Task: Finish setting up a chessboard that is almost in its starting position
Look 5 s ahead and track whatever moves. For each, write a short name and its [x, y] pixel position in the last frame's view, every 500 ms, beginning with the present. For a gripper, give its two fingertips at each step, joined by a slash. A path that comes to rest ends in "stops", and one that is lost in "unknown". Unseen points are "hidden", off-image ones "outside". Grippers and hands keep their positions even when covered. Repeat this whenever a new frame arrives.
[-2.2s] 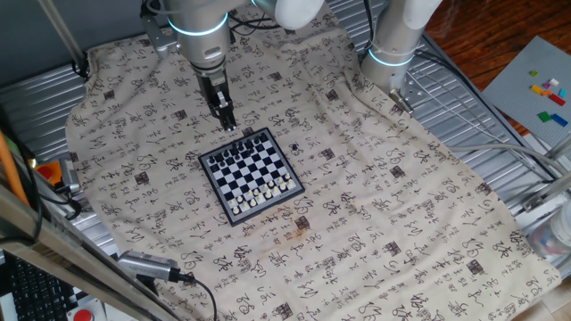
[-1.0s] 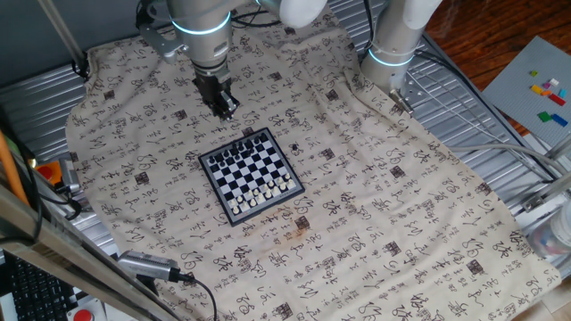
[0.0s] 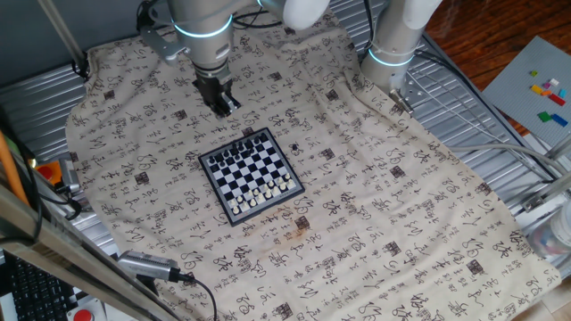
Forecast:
black two-finger robot gripper: [227, 115]/[239, 106] [224, 115]/[236, 106] [224, 115]/[236, 105] [224, 115]/[235, 105] [231, 118]/[242, 108] [248, 123]/[259, 115] [286, 134]/[297, 125] [304, 142]/[315, 133] [305, 145]/[316, 136] [303, 144]/[313, 134] [299, 145]/[307, 135]

